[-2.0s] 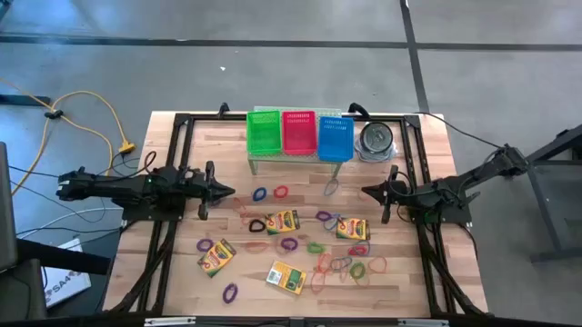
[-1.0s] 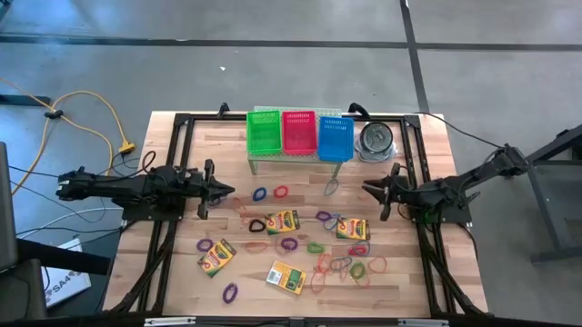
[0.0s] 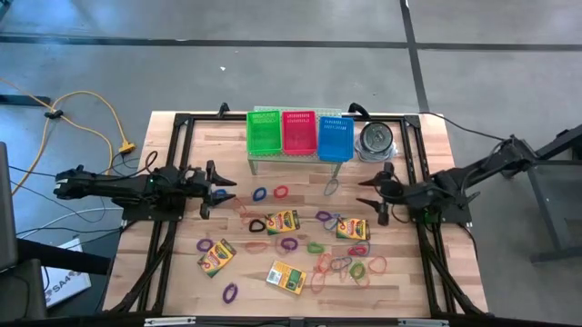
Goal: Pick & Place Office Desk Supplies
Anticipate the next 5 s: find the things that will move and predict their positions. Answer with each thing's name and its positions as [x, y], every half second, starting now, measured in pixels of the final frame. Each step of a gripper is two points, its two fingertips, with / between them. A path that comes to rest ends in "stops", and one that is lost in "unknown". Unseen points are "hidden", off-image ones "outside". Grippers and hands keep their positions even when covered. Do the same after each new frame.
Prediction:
purple hair tie: [324, 216] [324, 216] [324, 216] [324, 216] [324, 216] hidden hidden hidden hidden [325, 209] [326, 171]
robot's right gripper: [355, 198]/[357, 185] [350, 206]/[351, 193] [349, 227]/[347, 216] [332, 226]/[332, 217] [323, 224]/[324, 215] [320, 223]/[320, 215] [319, 218]/[319, 215] [320, 214]/[320, 214] [317, 216]/[317, 216] [320, 215]/[320, 215] [322, 170]/[322, 170]

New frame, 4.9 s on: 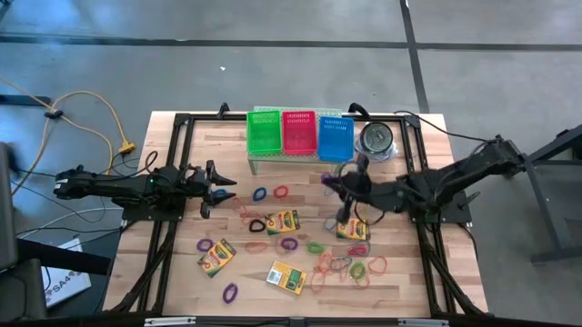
purple hair tie: [326, 179] [330, 140] [331, 132] [329, 134] hidden hidden [329, 135] stops
robot's right gripper: [321, 179]/[321, 178] [324, 141]/[324, 141] [331, 125]/[331, 125] [328, 131]/[329, 130] [325, 130]/[329, 127] [319, 124]/[329, 117] [320, 134]/[326, 122] [329, 204]/[323, 188] [337, 233]/[333, 219] [338, 238]/[339, 225] [335, 224]/[340, 213]

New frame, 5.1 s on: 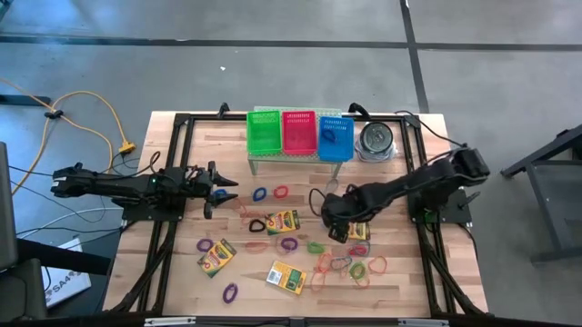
light blue rubber band: [332, 223] hidden hidden hidden hidden hidden hidden hidden hidden [349, 229] [350, 228]
robot's right gripper: [335, 223]/[339, 211] [333, 224]/[333, 213] [330, 222]/[330, 213] [328, 221]/[328, 212] [331, 220]/[331, 212] [331, 222]/[332, 214] [332, 219]/[332, 219] [336, 214]/[336, 214] [343, 212]/[343, 212] [352, 222]/[352, 222] [351, 222]/[351, 222]

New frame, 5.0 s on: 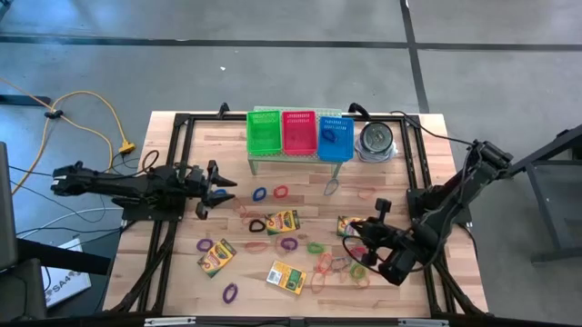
light blue rubber band: [350, 228] [358, 219] [346, 214] [328, 213] [311, 215] [302, 215] [300, 213] [298, 211] stops
robot's left gripper: [238, 188]/[236, 198] [241, 190]/[238, 201] [254, 193]/[252, 205] [271, 198]/[270, 208] [290, 206]/[289, 218] [295, 212]/[294, 223] [296, 209]/[295, 220] [297, 210]/[296, 222] [298, 205]/[297, 216] stops
robot's right gripper: [351, 222]/[351, 222] [361, 210]/[361, 210] [350, 205]/[350, 205] [327, 205]/[327, 205] [311, 206]/[311, 206] [303, 207]/[303, 207] [301, 207]/[301, 207] [299, 201]/[299, 201] stops

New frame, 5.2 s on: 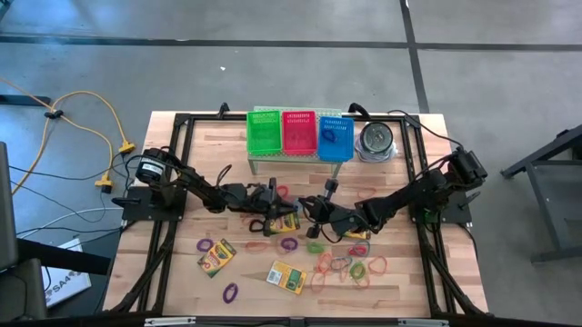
light blue rubber band: [298, 208] [298, 207] [298, 207] [289, 193] [282, 183] hidden hidden hidden hidden hidden hidden
robot's left gripper: [298, 210]/[298, 211] [298, 211]/[298, 211] [297, 217]/[297, 217] [292, 209]/[292, 209] [287, 164]/[287, 164] [267, 126]/[267, 126] [268, 124]/[269, 125] [266, 122]/[271, 126] [266, 127]/[271, 133] [262, 122]/[267, 127] [270, 119]/[275, 125]
robot's right gripper: [298, 199]/[298, 199] [298, 206]/[299, 202] [303, 221]/[309, 205] [323, 224]/[332, 211] [318, 229]/[325, 214] stops

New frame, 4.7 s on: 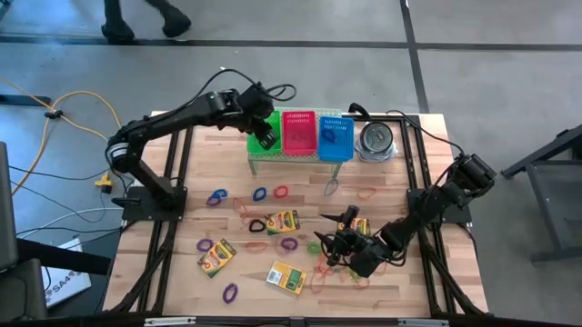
robot's left gripper: [264, 122]/[269, 128] [267, 117]/[272, 124] [239, 141]/[243, 149] [225, 161]/[229, 169] [239, 170]/[242, 178] [267, 185]/[267, 194] [271, 195]/[271, 204] [273, 197]/[273, 206] stops
robot's right gripper: [314, 231]/[321, 216] [316, 231]/[321, 216] [314, 234]/[320, 219] [315, 236]/[320, 220] [314, 235]/[319, 219] [330, 242]/[332, 225] [323, 249]/[324, 232] [318, 254]/[318, 236] [328, 251]/[331, 237] [317, 244]/[319, 228] [320, 236]/[323, 221]

